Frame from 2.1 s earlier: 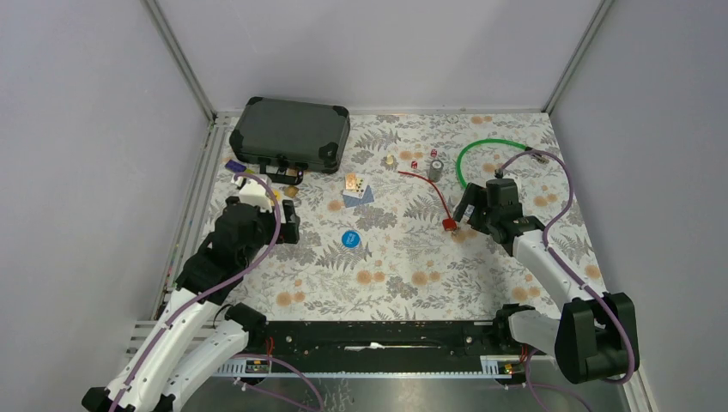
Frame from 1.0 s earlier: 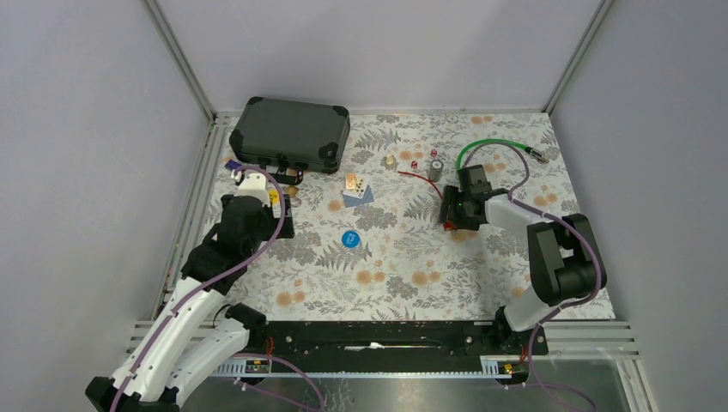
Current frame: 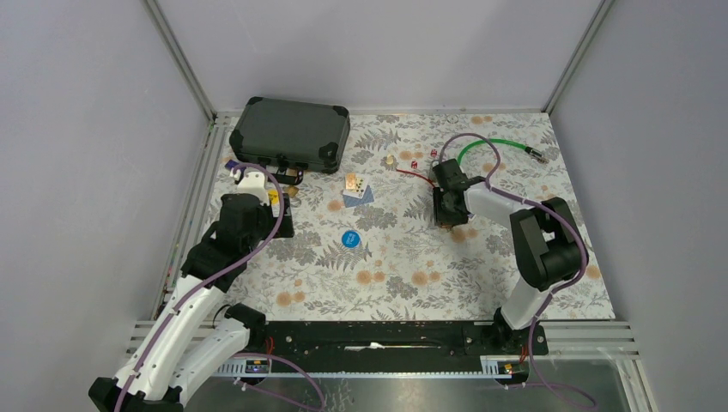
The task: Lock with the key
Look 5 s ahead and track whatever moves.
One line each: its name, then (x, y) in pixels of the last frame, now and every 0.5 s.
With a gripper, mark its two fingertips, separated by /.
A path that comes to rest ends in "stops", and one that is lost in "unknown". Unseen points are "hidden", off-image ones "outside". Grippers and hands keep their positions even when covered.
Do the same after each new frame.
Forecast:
red cable padlock with key: (435, 196) (417, 194) (389, 191) (372, 205) (366, 249) (366, 262) (365, 258) (362, 244) (348, 217) (326, 200) (322, 205)
robot's left gripper: (253, 216)/(290, 215) (256, 216)/(292, 216) (288, 202)/(319, 211) (297, 167)/(322, 195) (360, 204)/(373, 233) (377, 231)/(386, 252) (386, 243)/(388, 250) (386, 245)/(387, 246) (353, 192)/(354, 193) (312, 181)/(313, 180) (314, 187)/(315, 186)
robot's right gripper: (440, 224)/(452, 223) (424, 218)/(436, 216) (407, 219)/(417, 214) (407, 222)/(414, 211) (403, 250)/(402, 234) (407, 253)/(406, 237) (407, 252)/(406, 236) (407, 246)/(408, 226) (399, 221)/(418, 190) (349, 224)/(368, 201) (330, 238)/(341, 222)

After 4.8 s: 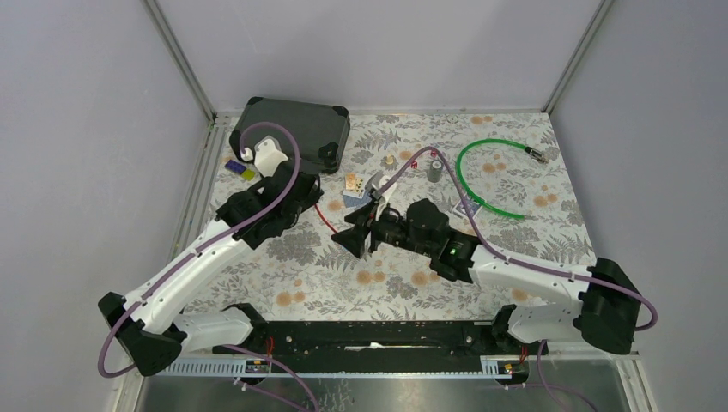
red cable padlock with key: (322, 205) (322, 205) (334, 212) (363, 233) (369, 250) (368, 264) (367, 266) (366, 261) (365, 255) (370, 249) (377, 244)
robot's left gripper: (313, 186)/(314, 186) (316, 188)/(317, 187) (304, 187)/(337, 175) (307, 183)/(335, 204) (342, 229)/(349, 272) (355, 242)/(354, 285) (361, 254)/(359, 282) (362, 253)/(361, 276) (359, 257)/(359, 265) (358, 252)/(359, 263) (364, 251)/(364, 259)
robot's right gripper: (332, 236)/(344, 218) (329, 233)/(335, 224) (343, 228)/(343, 228) (372, 243)/(372, 243) (391, 260)/(391, 260) (397, 277)/(397, 277) (394, 272)/(394, 272) (393, 267)/(393, 267) (395, 262)/(395, 262) (400, 257)/(400, 257) (405, 246)/(405, 246)

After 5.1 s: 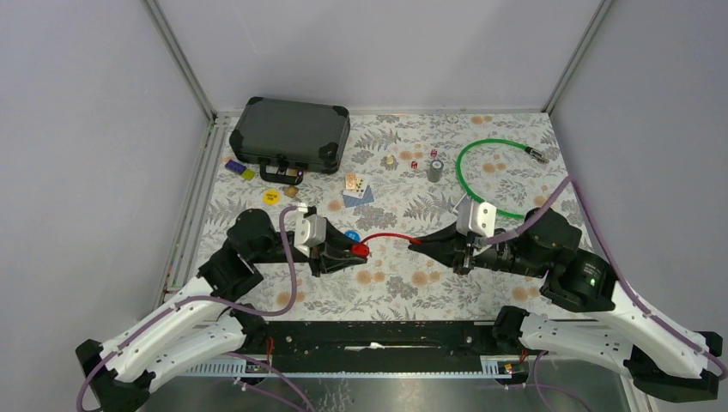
red cable padlock with key: (379, 242) (369, 232) (364, 234) (364, 234) (369, 234) (374, 236) (374, 235) (376, 233) (378, 231) (380, 233) (381, 236)
robot's left gripper: (368, 251)/(368, 258) (378, 252)/(378, 260) (377, 251)/(377, 258) (380, 253)/(379, 260) (381, 254)/(381, 262) (383, 253)/(383, 260) (385, 254)/(385, 261) (388, 250)/(388, 256) (390, 246)/(390, 252) (390, 253)/(390, 260) (390, 253)/(390, 259)
robot's right gripper: (406, 242)/(406, 242) (375, 215)/(375, 215) (362, 223)/(362, 223) (361, 220)/(361, 220) (369, 223)/(369, 223) (375, 223)/(375, 223) (372, 222)/(372, 222) (372, 223)/(372, 223) (372, 224)/(372, 224) (375, 217)/(375, 217) (378, 228)/(381, 222)

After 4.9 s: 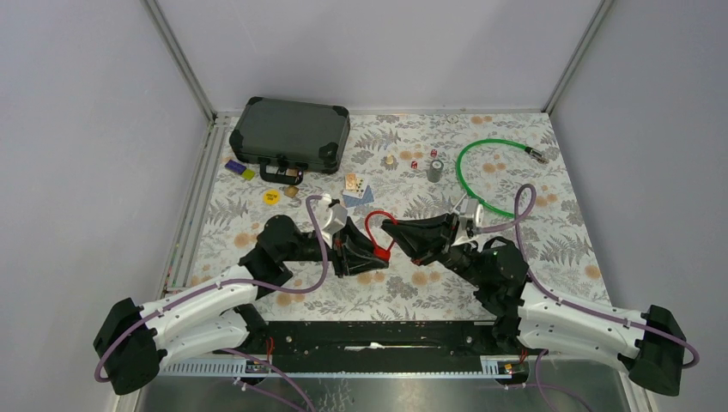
red cable padlock with key: (381, 237) (383, 229) (368, 196) (353, 193) (352, 201) (354, 207) (356, 209) (357, 209) (358, 202) (357, 181) (356, 188)
robot's left gripper: (389, 255)/(389, 262) (393, 244)/(393, 251) (384, 213)/(386, 219) (374, 206)/(375, 212) (376, 216)/(376, 223) (378, 222)/(377, 230) (379, 223)/(379, 231) (380, 223)/(380, 231) (382, 218)/(381, 226) (379, 198)/(381, 204) (379, 206)/(380, 212)
robot's right gripper: (380, 224)/(380, 223) (377, 234)/(390, 211) (383, 239)/(392, 218) (372, 235)/(380, 216) (372, 235)/(375, 226) (373, 234)/(376, 224) (373, 236)/(375, 227) (370, 237)/(370, 232) (371, 230)/(372, 226) (366, 213)/(375, 200) (377, 234)/(386, 207)

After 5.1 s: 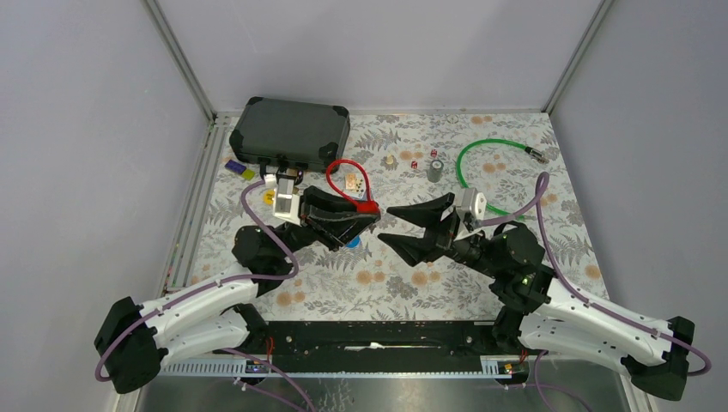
robot's right gripper: (378, 233)/(387, 209) (378, 231)/(384, 214) (373, 230)/(376, 221) (373, 221)/(373, 221) (373, 213)/(373, 213) (372, 219)/(372, 219) (372, 222)/(372, 222) (374, 231)/(374, 231) (376, 230)/(376, 230) (371, 232)/(371, 232) (372, 220)/(372, 220)

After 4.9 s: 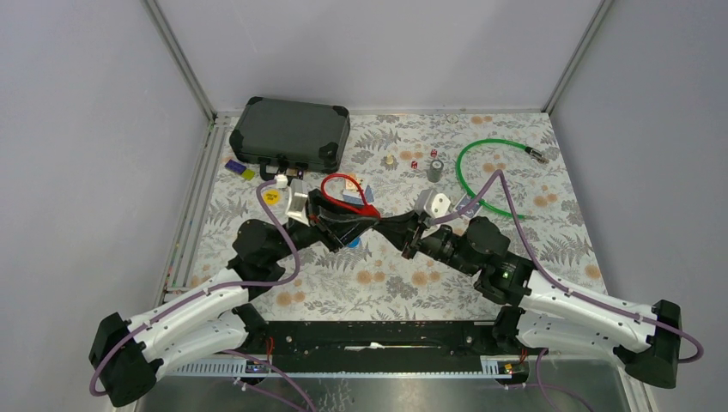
red cable padlock with key: (353, 198) (348, 212) (345, 224) (344, 220) (312, 193) (305, 193) (319, 200) (327, 206) (334, 208) stops
robot's left gripper: (375, 209)/(376, 214) (372, 222)/(373, 228) (369, 231)/(369, 238) (368, 223)/(368, 230) (341, 190)/(343, 197) (342, 189)/(343, 197) (351, 207)/(350, 216) (360, 214)/(359, 222) (367, 218)/(366, 226) stops
robot's right gripper: (372, 220)/(372, 220) (369, 237)/(369, 237) (370, 246)/(370, 246) (374, 235)/(374, 235) (381, 259)/(385, 237) (375, 225)/(385, 205) (372, 232)/(376, 211) (372, 237)/(375, 218) (368, 231)/(370, 218) (367, 231)/(369, 220) (368, 224)/(369, 221)

